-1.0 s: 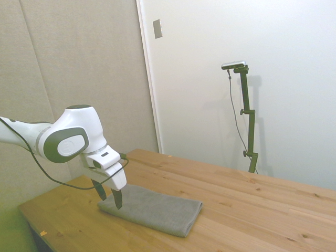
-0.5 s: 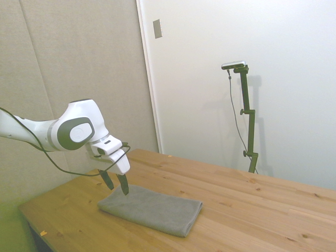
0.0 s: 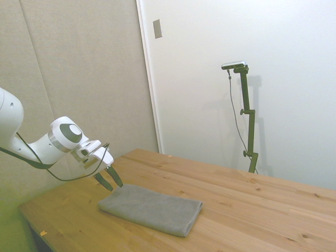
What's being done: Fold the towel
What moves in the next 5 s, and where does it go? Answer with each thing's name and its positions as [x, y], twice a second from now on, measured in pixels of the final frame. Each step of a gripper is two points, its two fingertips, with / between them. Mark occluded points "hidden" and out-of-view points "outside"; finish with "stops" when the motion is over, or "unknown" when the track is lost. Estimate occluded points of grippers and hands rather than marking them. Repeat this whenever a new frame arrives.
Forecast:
gray towel: [152, 209] [152, 209] [152, 209] [152, 209] [152, 209] [152, 209] [152, 208] [155, 204] [160, 200] [167, 203] [173, 207]
gripper: [121, 186]/[112, 189] [114, 187]/[108, 192] [114, 189]/[108, 195] [121, 191]/[115, 196] [122, 192]/[116, 197] [120, 195]/[117, 199] [122, 197]/[120, 199] [129, 181]/[129, 181] [141, 169]/[141, 169] [160, 179]/[160, 179] [170, 191]/[170, 191]

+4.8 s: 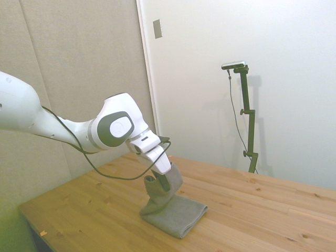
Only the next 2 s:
gray towel: [172, 206] [174, 208] [175, 214] stops
gripper: [166, 188]/[166, 188] [171, 192]/[171, 192] [171, 189]/[170, 188] [170, 192]/[163, 187] [150, 186]/[139, 178]

